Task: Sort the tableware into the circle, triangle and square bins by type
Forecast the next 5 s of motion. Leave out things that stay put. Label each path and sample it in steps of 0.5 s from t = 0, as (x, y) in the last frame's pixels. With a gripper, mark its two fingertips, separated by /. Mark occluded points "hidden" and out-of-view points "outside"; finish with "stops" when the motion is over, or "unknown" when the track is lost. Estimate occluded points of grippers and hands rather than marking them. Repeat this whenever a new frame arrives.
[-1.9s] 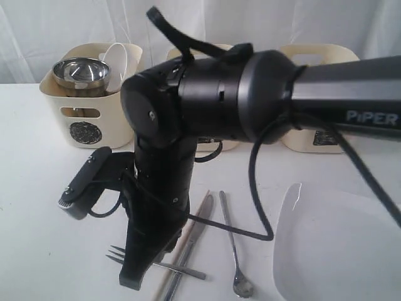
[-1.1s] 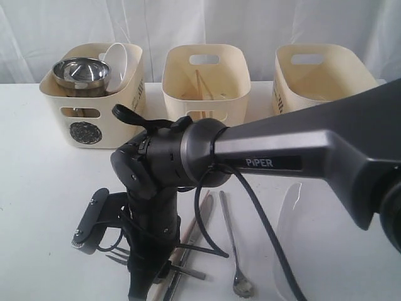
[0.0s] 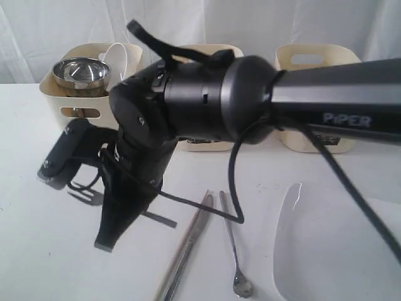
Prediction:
metal fork: (120, 208) (190, 53) (214, 55) hidden hidden hidden hidden hidden hidden hidden hidden
long metal spoon: (235, 250) (235, 250) (235, 250) (235, 250) (235, 250) (235, 250) (235, 250) (235, 249) (229, 246) (231, 236) (159, 68)
wooden chopstick: (180, 249) (180, 249) (180, 249) (180, 249) (180, 249) (180, 249) (180, 249) (179, 249) (174, 252) (110, 274) (75, 295)
metal table knife: (188, 250) (188, 250) (188, 250) (188, 250) (188, 250) (188, 250) (188, 250) (188, 250) (181, 253) (158, 260) (157, 261)
robot's right gripper: (122, 209)/(123, 206) (179, 41)/(181, 39) (198, 59)/(206, 55) (217, 30)/(233, 27) (262, 93)/(262, 93) (252, 133)/(252, 133) (229, 240)/(252, 230) (219, 254)/(242, 245) (224, 260)/(237, 252) (227, 244)/(230, 242) (159, 81)/(163, 80)

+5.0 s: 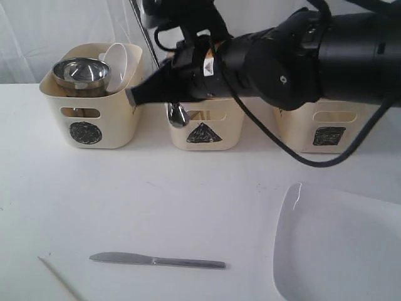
long metal spoon: (159, 68) (206, 34) hidden hidden hidden hidden hidden hidden hidden hidden hidden
wooden chopstick: (75, 295) (75, 295) (75, 295) (75, 295) (75, 295) hidden hidden hidden (158, 70) (185, 47) (198, 57)
robot's right gripper: (159, 81)/(163, 80) (200, 34)/(202, 34) (185, 87)/(201, 82) (122, 209)/(122, 208) outside/(107, 292) outside outside (71, 248)/(73, 242) (141, 50)/(146, 48) (186, 47)/(190, 46) (191, 27)/(195, 27)

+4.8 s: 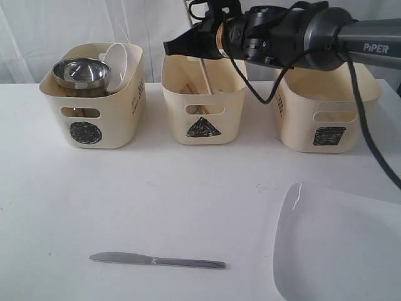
wooden chopstick: (198, 43) (198, 79) (198, 102) (198, 102) hidden (198, 102) hidden (198, 102) (198, 102) hidden (198, 102)
metal table knife: (157, 261) (157, 261) (157, 261) (157, 261) (157, 261) (157, 261) (157, 261) (154, 239) (160, 233) (146, 192) (163, 86)
robot's right gripper: (190, 37)/(193, 37) (193, 46)/(197, 46) (224, 48)/(244, 48) (191, 182)/(209, 172) (185, 276)/(189, 251) (169, 272)/(174, 240) (176, 282)/(179, 250) (180, 249)/(181, 236) (180, 240)/(181, 233) (173, 218)/(174, 211) (170, 96)/(174, 90)

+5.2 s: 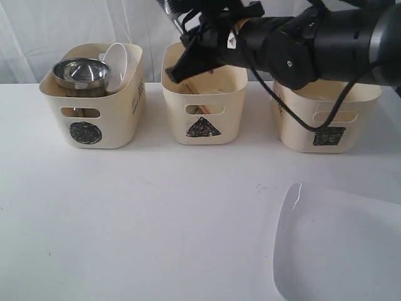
metal table knife: (183, 33) hidden (212, 104) stops
white square plate: (356, 255) (356, 255) (356, 255) (356, 255) (356, 255) (356, 255) (354, 255) (342, 256) (322, 254) (301, 255) (301, 256)
robot's right gripper: (183, 41)/(189, 37) (209, 44)/(216, 42) (232, 38)/(243, 36) outside outside outside (397, 223)/outside (394, 227)/outside (380, 225)/(386, 225) (354, 216)/(356, 216) (356, 217)/(359, 217)

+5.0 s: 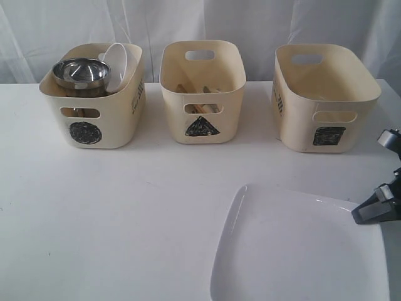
white square plate: (301, 256) (281, 240) (268, 219) (264, 196) (265, 120) (290, 39) (312, 12) (330, 20) (347, 27) (344, 45) (332, 63)
robot's right gripper: (356, 217)/(359, 217) (339, 198)/(340, 199) (331, 176)/(332, 177) (330, 157)/(331, 158) (337, 91)/(338, 93) (363, 15)/(364, 17) outside outside outside (392, 15)/(395, 15) (376, 29)/(379, 30)

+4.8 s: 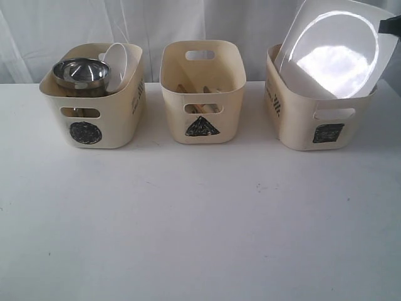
white square plate: (334, 61) (330, 65) (325, 70) (323, 72) stops
robot's right gripper: (382, 24)/(384, 25) (370, 42)/(372, 42) (351, 36)/(372, 41) outside outside outside outside outside outside outside outside

